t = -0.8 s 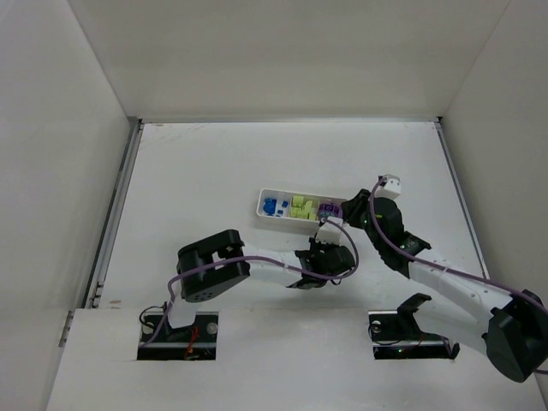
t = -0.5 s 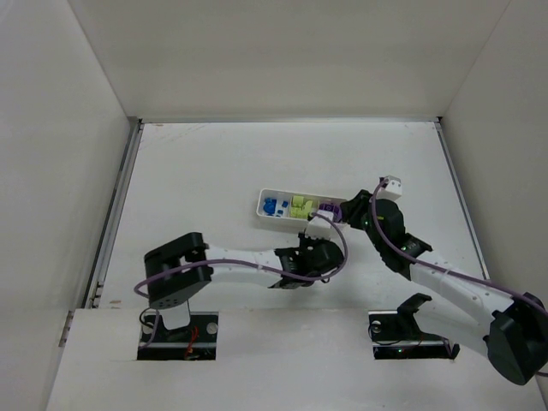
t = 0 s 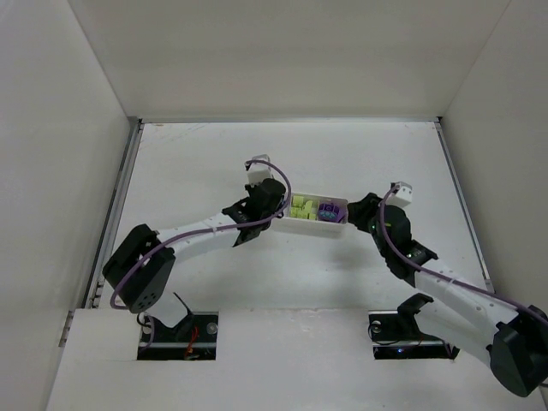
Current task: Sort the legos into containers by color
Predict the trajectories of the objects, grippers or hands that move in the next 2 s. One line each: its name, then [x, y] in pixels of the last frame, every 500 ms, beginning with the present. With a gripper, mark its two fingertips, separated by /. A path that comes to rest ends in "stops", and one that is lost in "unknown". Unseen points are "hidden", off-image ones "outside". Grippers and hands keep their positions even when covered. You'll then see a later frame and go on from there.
robot's left gripper: [272, 193]/[276, 193] [269, 200]/[281, 199] [227, 193]/[258, 185] [188, 229]/[214, 212] [189, 235]/[215, 218]
robot's right gripper: [349, 204]/[361, 208] [365, 200]/[378, 207] [368, 199]/[381, 208] [373, 205]/[381, 210] [379, 210]/[387, 216]

